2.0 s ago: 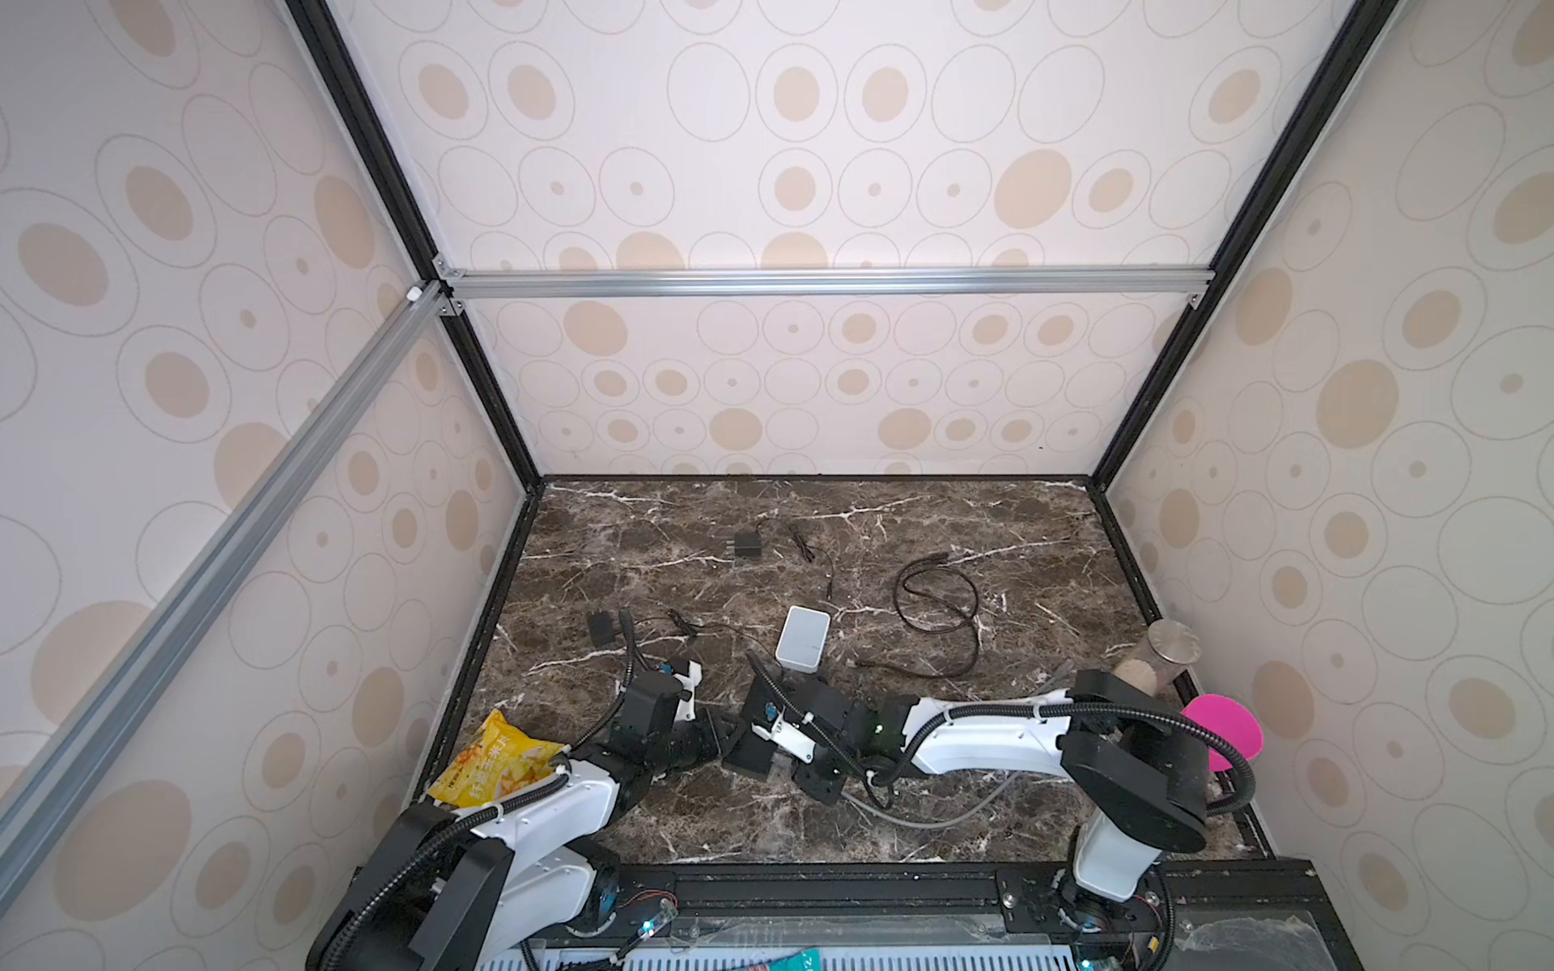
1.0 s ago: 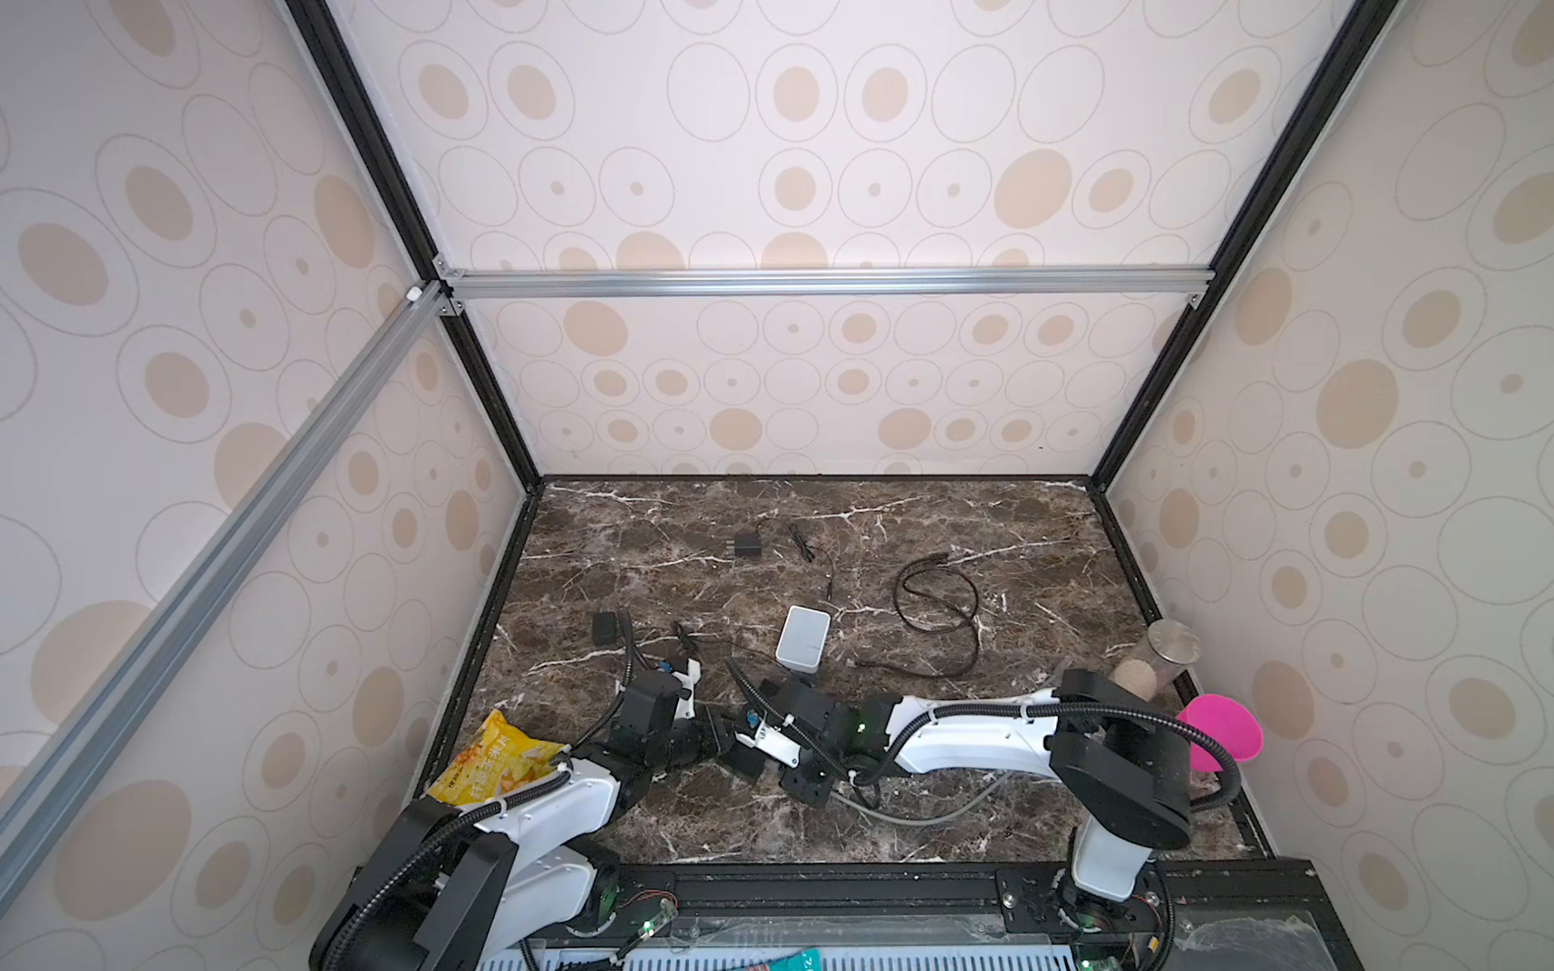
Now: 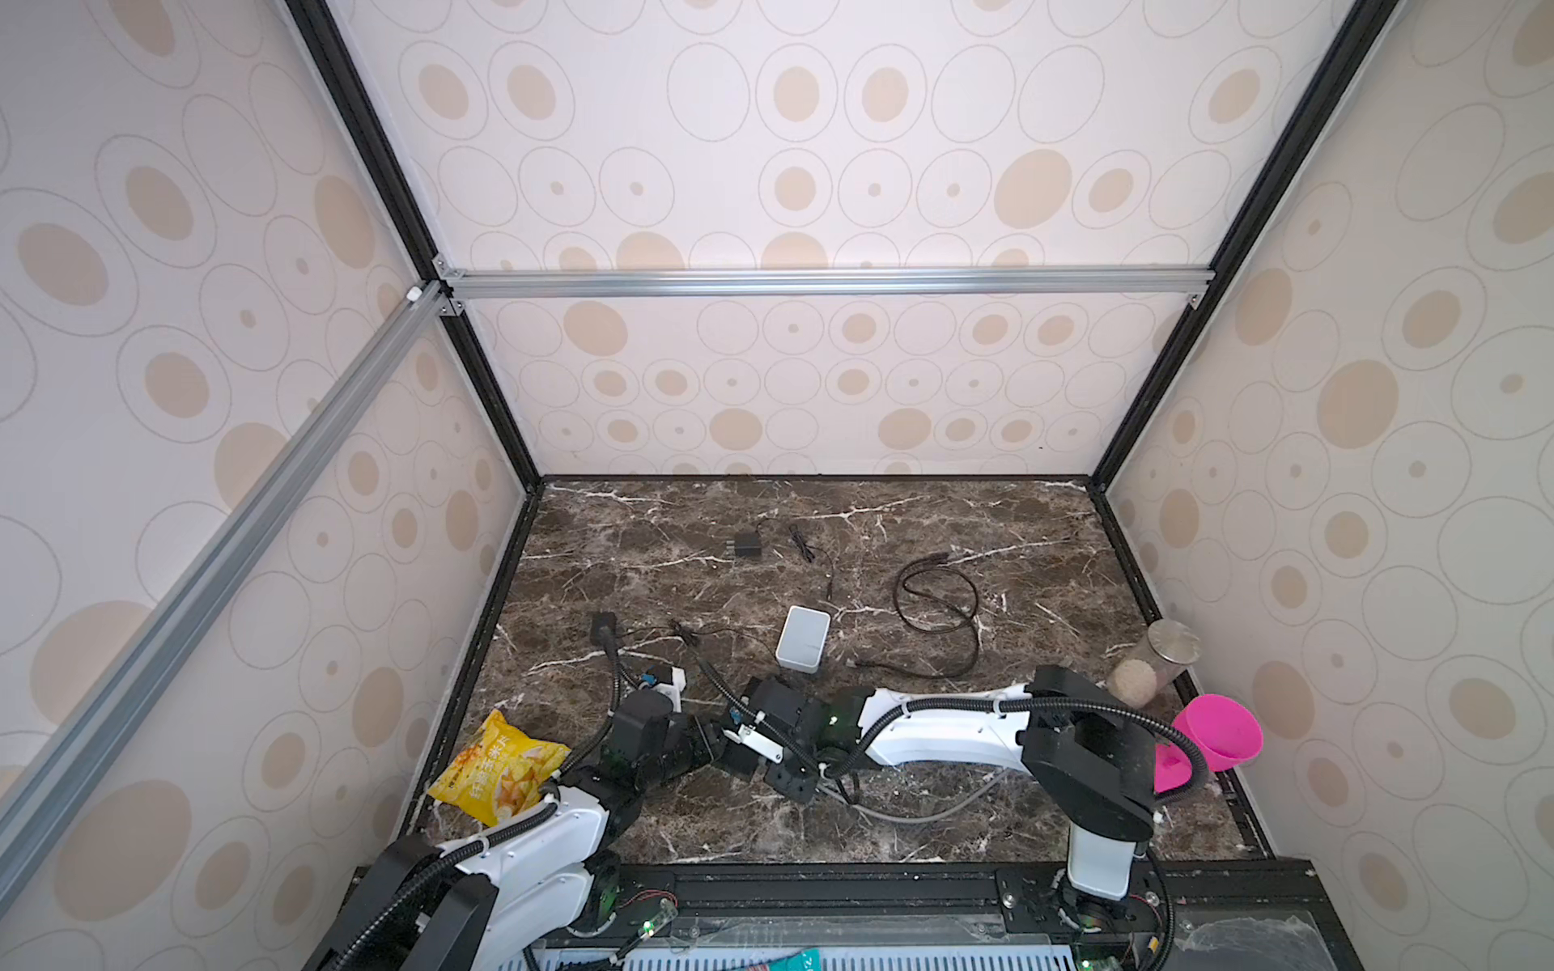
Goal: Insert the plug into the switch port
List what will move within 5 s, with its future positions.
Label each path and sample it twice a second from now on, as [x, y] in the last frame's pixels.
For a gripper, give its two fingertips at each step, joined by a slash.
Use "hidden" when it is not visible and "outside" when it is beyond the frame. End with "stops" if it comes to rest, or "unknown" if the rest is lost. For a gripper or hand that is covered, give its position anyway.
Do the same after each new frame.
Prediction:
robot's left gripper: [728, 734]/[737, 729] [728, 733]/[737, 728] [729, 728]/[737, 723] [730, 721]/[738, 716] [726, 718]/[735, 713] [726, 717]/[735, 712] [725, 715]/[733, 710] [734, 720]/[743, 715] [728, 722]/[763, 707] [723, 694]/[761, 682] [750, 706]/[775, 700]
robot's right gripper: [776, 769]/[778, 765] [772, 770]/[774, 766] [770, 767]/[772, 763] [765, 768]/[768, 765] [766, 756]/[769, 753] [768, 753]/[769, 750] [768, 745]/[770, 741] [763, 751]/[771, 736] [758, 729]/[770, 709] [811, 695]/[824, 679] [836, 739]/[847, 724]

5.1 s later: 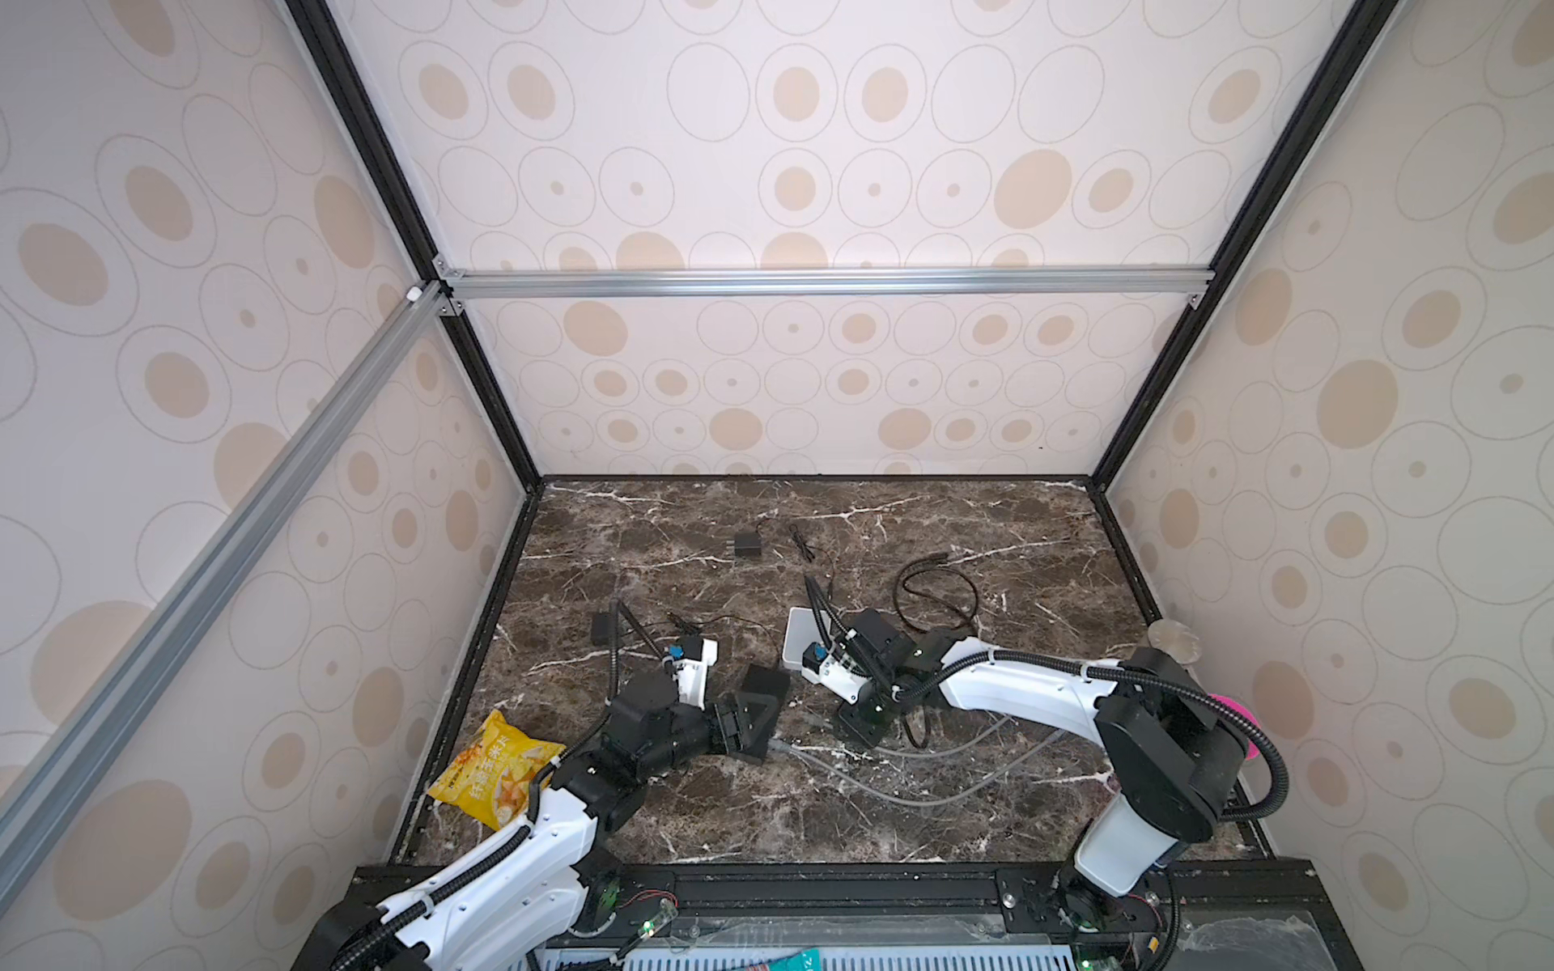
robot's left gripper: [752, 709]/[777, 705] [756, 702]/[777, 700] [756, 698]/[775, 695] [765, 684]/[784, 687] [785, 617]/[811, 686] [824, 688]/[826, 723] [844, 702]/[844, 723] [848, 706]/[848, 713] stops
robot's right gripper: [837, 734]/[848, 719] [834, 737]/[841, 726] [839, 738]/[840, 737] [849, 697]/[850, 696] [875, 715]/[875, 714] [882, 724]/[882, 723] [885, 722]/[885, 722] [887, 716]/[887, 716] [880, 739]/[884, 714] [869, 735]/[871, 714] [864, 723]/[867, 701]

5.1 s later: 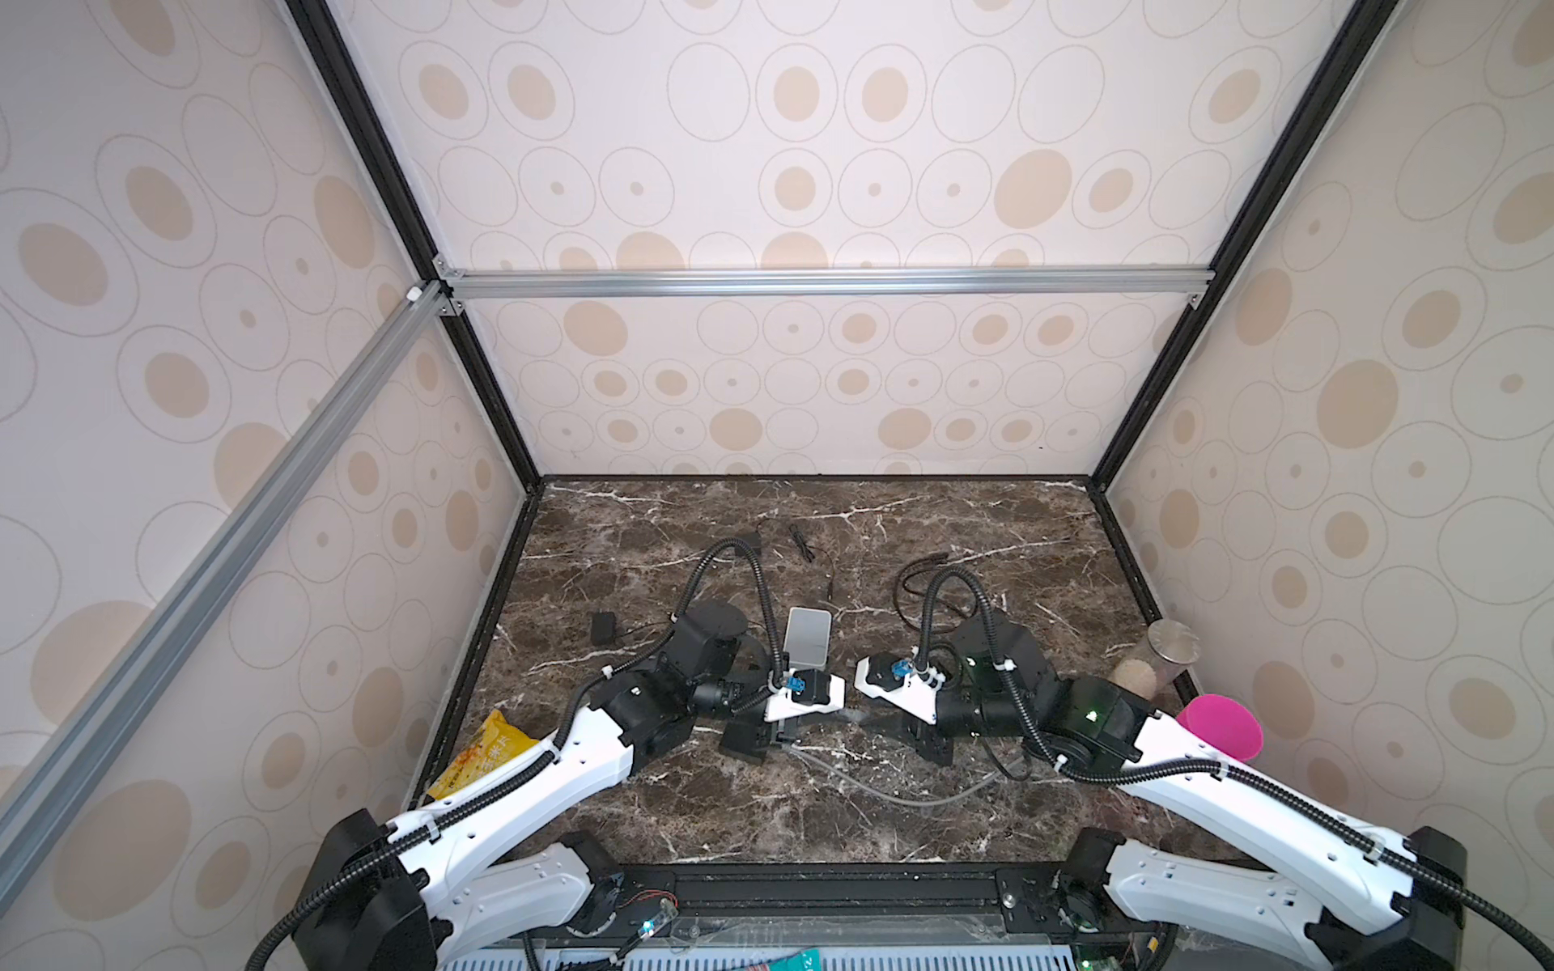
robot's left gripper: [846, 715]/[846, 721] [846, 716]/[845, 722] [846, 718]/[845, 724] [845, 721]/[844, 727] [844, 718]/[843, 731] [748, 597]/[797, 621] [714, 675]/[744, 664] [739, 692]/[751, 687] stops
robot's right gripper: [863, 723]/[866, 703] [864, 732]/[865, 718] [860, 734]/[862, 720] [862, 735]/[863, 723] [862, 732]/[863, 725] [862, 716]/[863, 712] [838, 707]/[840, 703] [813, 713]/[815, 710] [806, 728]/[807, 724] stops

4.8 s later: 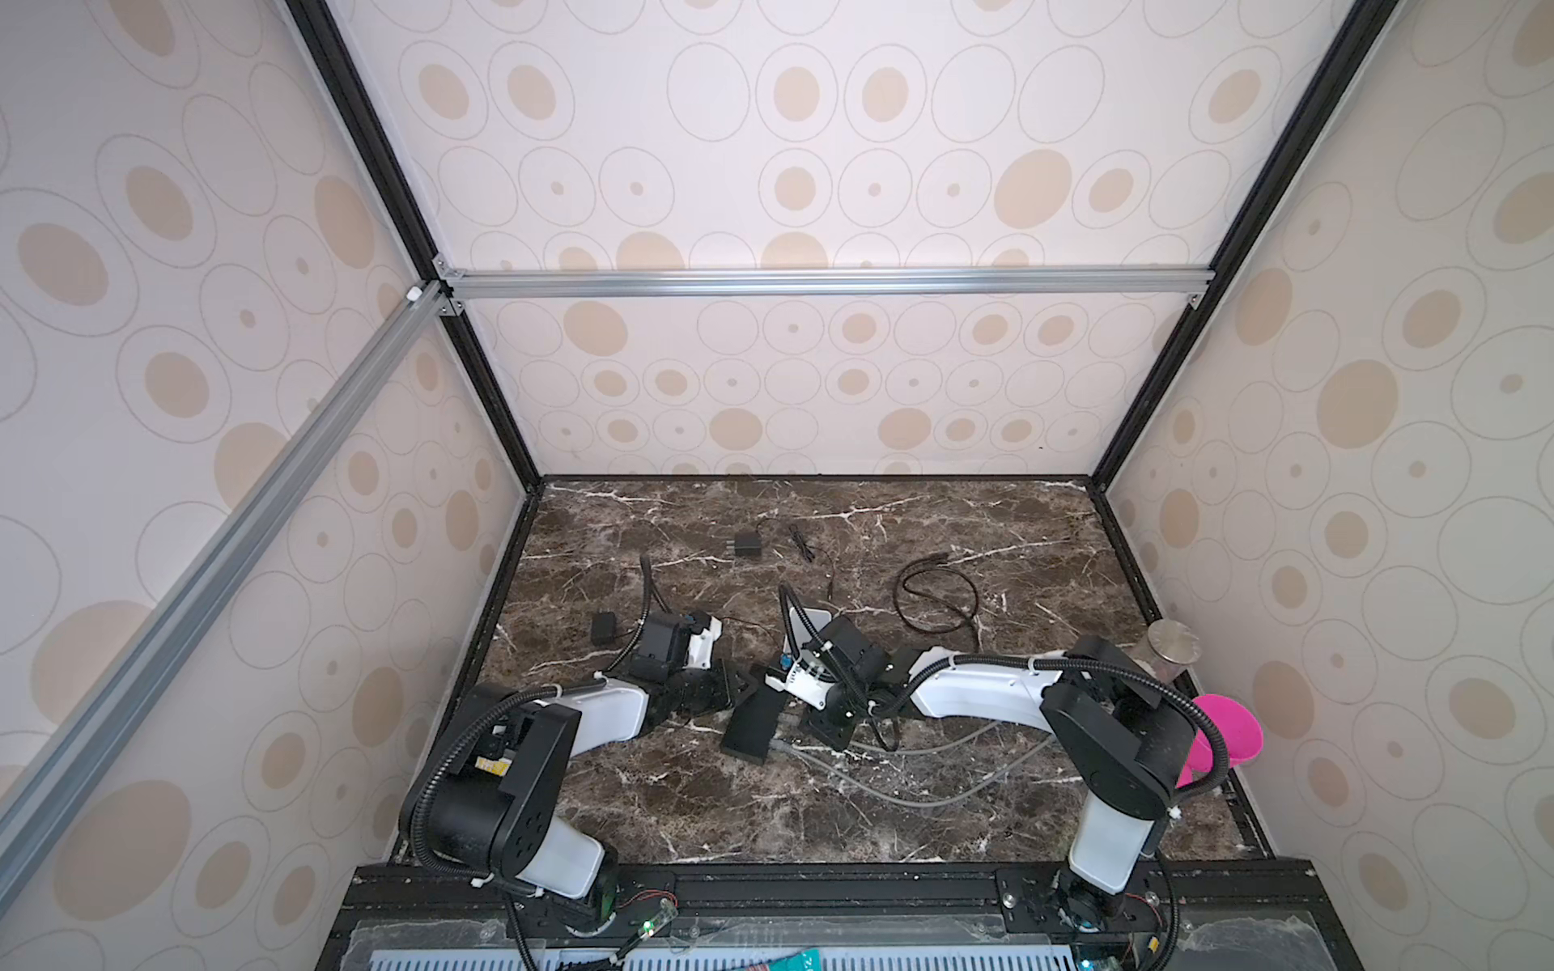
robot's left gripper: [747, 691]/[759, 686] [748, 689]/[758, 685] [748, 689]/[758, 685] [743, 706]/[756, 700] [747, 703]/[759, 697] [746, 700]/[758, 694] [745, 688]/[756, 684] [743, 681]/[755, 677] [758, 682]/[770, 679] [764, 687]/[776, 685] [752, 708]/[786, 702]

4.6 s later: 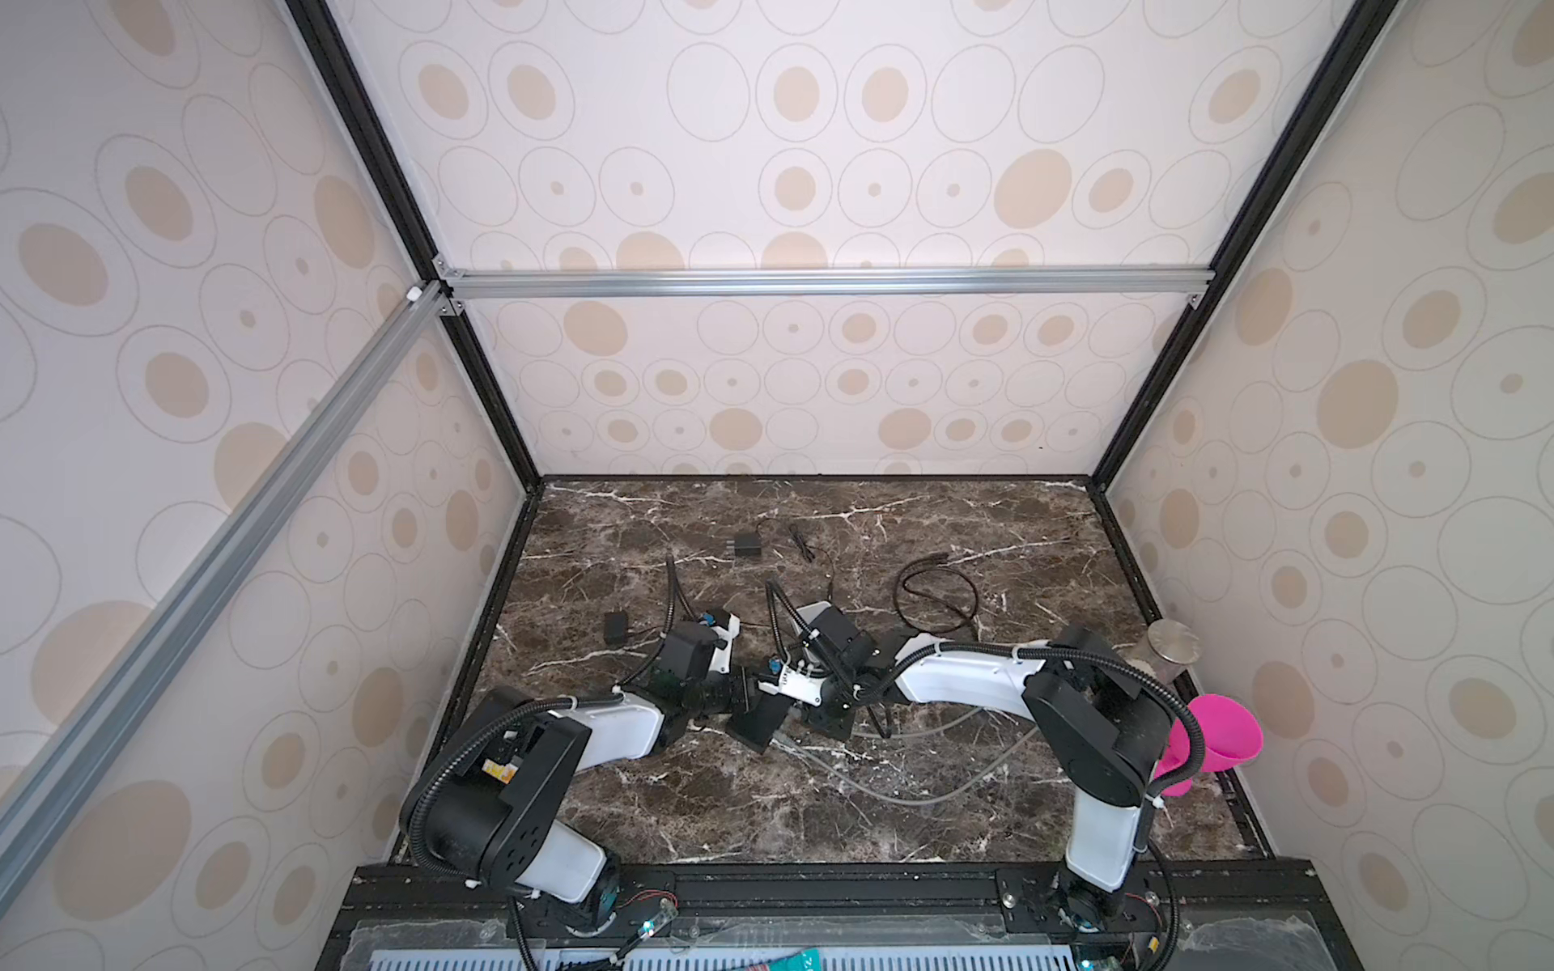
grey ethernet cable: [915, 714] [914, 718] [913, 723] [913, 723] [913, 723] [913, 723] [913, 723] [913, 723] [913, 736] stops
robot's left gripper: [764, 689]/[775, 687] [751, 716]/[786, 711] [736, 695]/[786, 692] [756, 724]/[806, 733] [742, 729]/[791, 741] [747, 732]/[786, 742] [745, 730]/[783, 740] stops
robot's right gripper: [800, 722]/[801, 718] [788, 720]/[792, 708] [815, 710]/[827, 693] [879, 728]/[896, 714] [879, 732]/[895, 718] [869, 750]/[886, 731] [837, 743]/[845, 729] [837, 747]/[838, 743] [844, 741]/[844, 740] [841, 754]/[849, 738] [831, 780]/[835, 771]

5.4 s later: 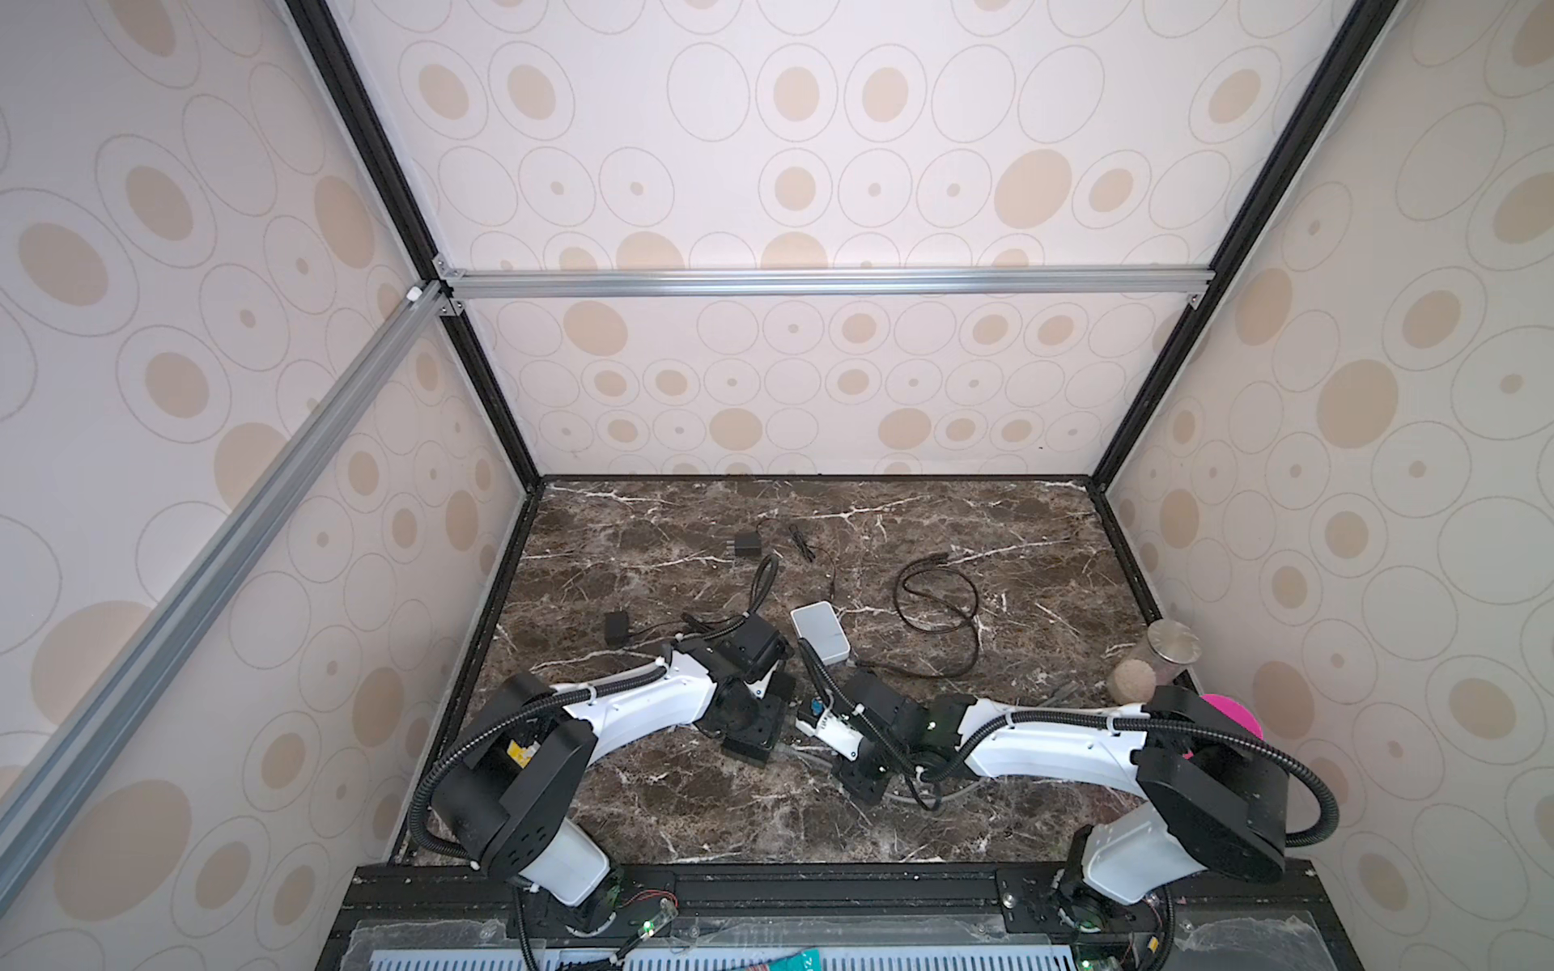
black network switch: [758, 716] [755, 716] [721, 740] [713, 751] stops
grey ethernet cable: [906, 762] [906, 762] [881, 774] stops
robot's left gripper: [738, 724]/[775, 733] [732, 728]/[772, 735] [695, 757]/[742, 759] [685, 768]/[742, 764] [743, 617]/[800, 620] [762, 568]/[798, 564] [760, 553]/[792, 550] [758, 550]/[788, 544] [761, 550]/[789, 544] [782, 548]/[806, 544] [845, 574]/[861, 575]
robot's right gripper: [837, 772]/[838, 771] [842, 771]/[851, 755] [859, 719]/[872, 702] [877, 703]/[893, 688] [884, 668]/[904, 658] [839, 595]/[858, 594] [826, 570]/[842, 569] [828, 568]/[838, 568] [833, 568]/[833, 568] [857, 531]/[857, 531] [848, 538]/[848, 538]

